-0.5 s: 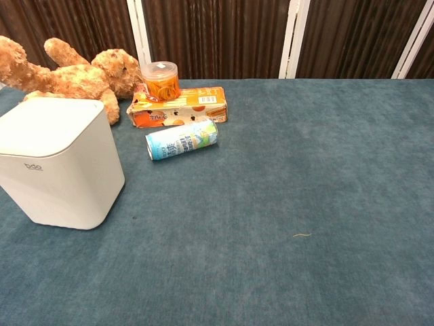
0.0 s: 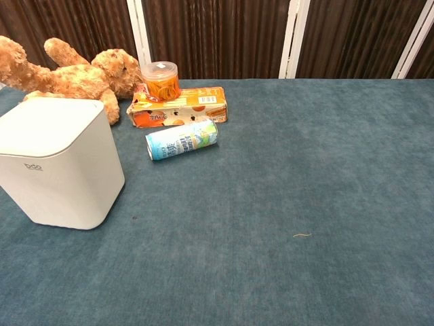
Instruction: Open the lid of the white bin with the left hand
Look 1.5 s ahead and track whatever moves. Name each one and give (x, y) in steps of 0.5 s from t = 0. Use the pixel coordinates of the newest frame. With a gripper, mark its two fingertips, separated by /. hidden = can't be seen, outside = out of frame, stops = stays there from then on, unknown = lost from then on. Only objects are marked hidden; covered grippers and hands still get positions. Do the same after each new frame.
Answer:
white bin lid: (42, 125) (42, 125) (43, 118) (50, 84)
left gripper: outside (43, 121)/(0, 192) (47, 133)/(4, 204) outside

